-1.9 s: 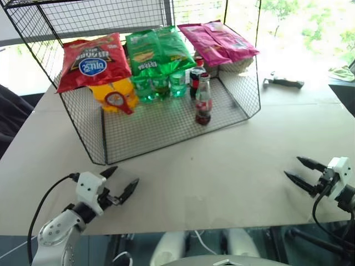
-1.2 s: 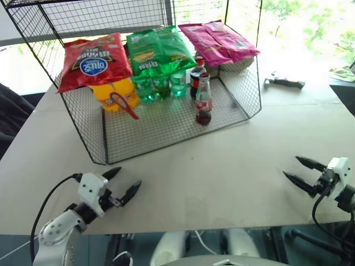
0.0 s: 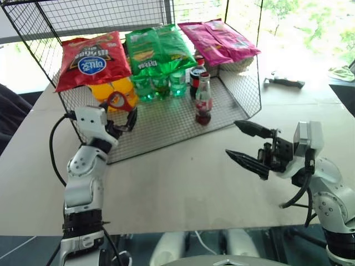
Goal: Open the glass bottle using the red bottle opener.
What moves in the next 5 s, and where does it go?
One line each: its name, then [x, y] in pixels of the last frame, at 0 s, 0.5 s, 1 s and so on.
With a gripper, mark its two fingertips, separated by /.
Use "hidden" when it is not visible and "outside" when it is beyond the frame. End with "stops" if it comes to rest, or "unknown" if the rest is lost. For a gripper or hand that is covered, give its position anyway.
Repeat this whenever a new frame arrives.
red bottle opener: [119, 102] [119, 104] [121, 105] [139, 110] [157, 116] [185, 126] [199, 133] [209, 129] [233, 116] [258, 103] [280, 89]
left gripper: [108, 101]/[136, 106] [108, 95]/[134, 96] [124, 101]/[130, 100] [145, 107]/[149, 106] [166, 113]/[169, 112] [196, 124]/[199, 125] [211, 132]/[214, 134] [208, 130]/[213, 132] [199, 121]/[211, 125] [190, 112]/[208, 117] [186, 95]/[205, 104]
right gripper: [234, 122]/[225, 150] [234, 120]/[225, 147] [236, 121]/[226, 147] [230, 125]/[220, 150] [223, 130]/[215, 153] [206, 146]/[199, 165] [191, 158]/[187, 167] [197, 152]/[195, 156] [221, 134]/[218, 137] [245, 116]/[242, 118] [266, 98]/[262, 100]

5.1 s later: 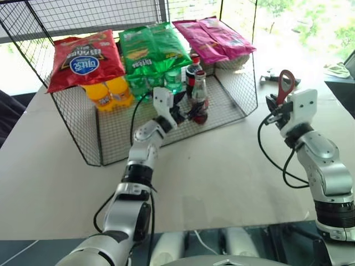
red bottle opener: [285, 86] [284, 90] [286, 90] [286, 90] [285, 91] [284, 91] [282, 91] [252, 102] [222, 113] [206, 120] [206, 120]
glass cola bottle: [200, 100] [199, 99] [197, 106] [195, 130] [193, 139] stops
red metal bottle cap: [200, 73] [199, 73] [196, 78] [196, 103] [192, 114] [195, 119] stops
left gripper: [186, 91]/[205, 101] [195, 90]/[216, 96] [193, 96]/[215, 105] [192, 118]/[213, 131] [190, 123]/[212, 138] [192, 115]/[214, 135] [192, 115]/[211, 133] [193, 117]/[211, 132] [193, 119]/[210, 132] stops
right gripper: [270, 95]/[266, 96] [270, 98]/[265, 99] [271, 98]/[267, 99] [271, 98]/[267, 100] [270, 98]/[266, 100] [269, 99]/[265, 100] [268, 99]/[264, 101] [244, 104]/[241, 106] [220, 108]/[218, 112] [206, 112]/[205, 116] [209, 108]/[207, 112]

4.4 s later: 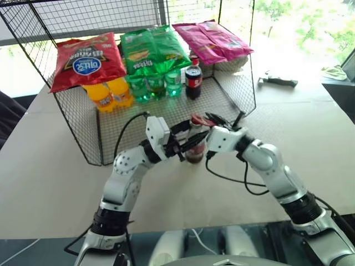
red bottle opener: [206, 120] [206, 120] [206, 120] [206, 119] [206, 116] [225, 91] [211, 112] [203, 120] [202, 121] [200, 116] [201, 109]
red metal bottle cap: [196, 119] [197, 119] [197, 119] [197, 119] [197, 118] [196, 119] [195, 120] [193, 120] [194, 120] [193, 119] [166, 167]
right gripper: [206, 112]/[204, 116] [209, 108]/[207, 112] [212, 104]/[210, 109] [212, 100]/[211, 105] [212, 95]/[211, 100] [235, 65]/[232, 70] [214, 97]/[213, 102] [204, 111]/[203, 115] [205, 103]/[203, 108] [205, 90]/[203, 94] [206, 76]/[205, 80]

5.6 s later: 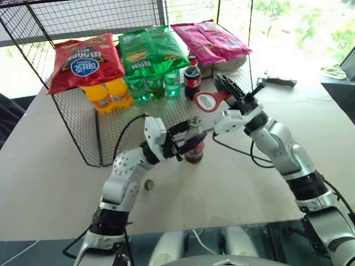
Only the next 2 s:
red bottle opener: [211, 100] [222, 110] [232, 124] [240, 136] [241, 138]
left gripper: [191, 121]/[207, 132] [188, 128]/[206, 147] [186, 130]/[203, 152] [180, 139]/[194, 162] [149, 160]/[165, 179]
right gripper: [217, 74]/[214, 78] [223, 98]/[219, 101] [227, 127]/[223, 130] [250, 135]/[234, 144] [272, 152]/[256, 167]

